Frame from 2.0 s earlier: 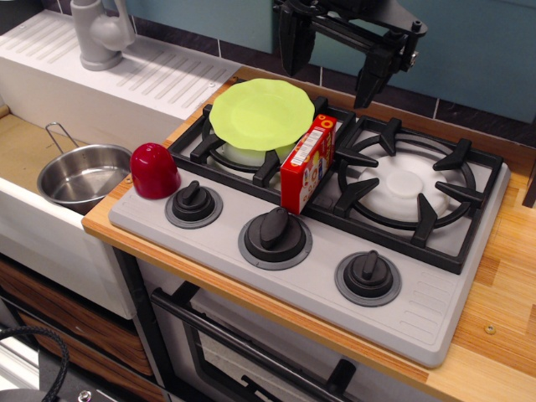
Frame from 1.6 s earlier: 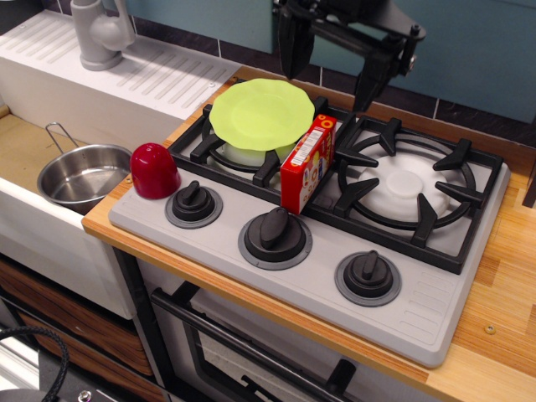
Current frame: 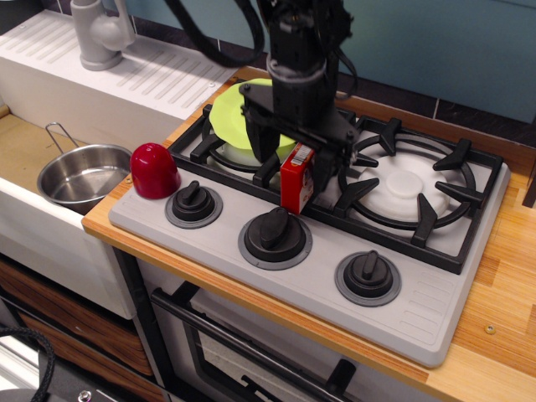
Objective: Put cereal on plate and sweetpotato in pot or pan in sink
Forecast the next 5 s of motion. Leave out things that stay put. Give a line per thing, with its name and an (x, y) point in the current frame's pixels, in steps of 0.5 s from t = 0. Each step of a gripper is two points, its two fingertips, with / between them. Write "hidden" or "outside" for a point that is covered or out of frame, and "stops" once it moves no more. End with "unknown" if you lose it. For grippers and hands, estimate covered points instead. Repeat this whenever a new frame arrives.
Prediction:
red cereal box: (308, 164) (313, 165) (305, 154) (297, 102) (289, 50) (272, 59) (257, 90) (255, 99) stops
black robot gripper: (264, 162)/(318, 194) (285, 181)/(319, 200) (278, 183)/(307, 199) (269, 126)/(296, 141) (260, 70)/(285, 83) (242, 76)/(268, 90) (230, 108)/(255, 121) (221, 110)/(254, 130) (209, 100)/(255, 130) (207, 57)/(256, 88) (213, 51)/(261, 82)

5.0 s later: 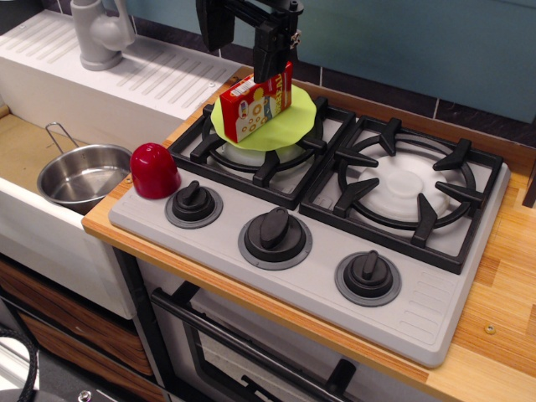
dark red toy sweet potato: (155, 172) (155, 172) (155, 172) (155, 172) (155, 172) (155, 172) (155, 172) (148, 171) (140, 174) (119, 133) (105, 105)
black robot gripper: (213, 51)/(261, 82) (164, 62)/(212, 91) (148, 81)/(196, 110) (136, 96)/(188, 118) (124, 111)/(180, 126) (124, 132)/(177, 148) (124, 153)/(174, 169) (127, 167)/(172, 181) (119, 172)/(162, 186) (100, 131)/(144, 147) (86, 100)/(126, 121)

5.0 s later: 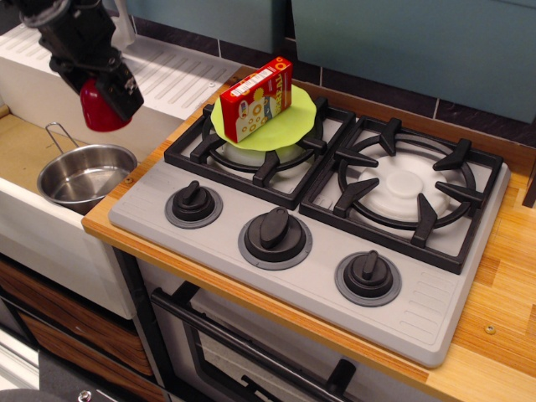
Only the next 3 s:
dark red toy sweet potato: (105, 105) (94, 121) (90, 146) (92, 168) (93, 173) stops
black robot gripper: (86, 100)/(126, 121) (76, 116)/(114, 137) (71, 140)/(107, 158) (73, 131)/(113, 146) (38, 80)/(85, 96) (35, 42)/(84, 59) (32, 18)/(82, 38)

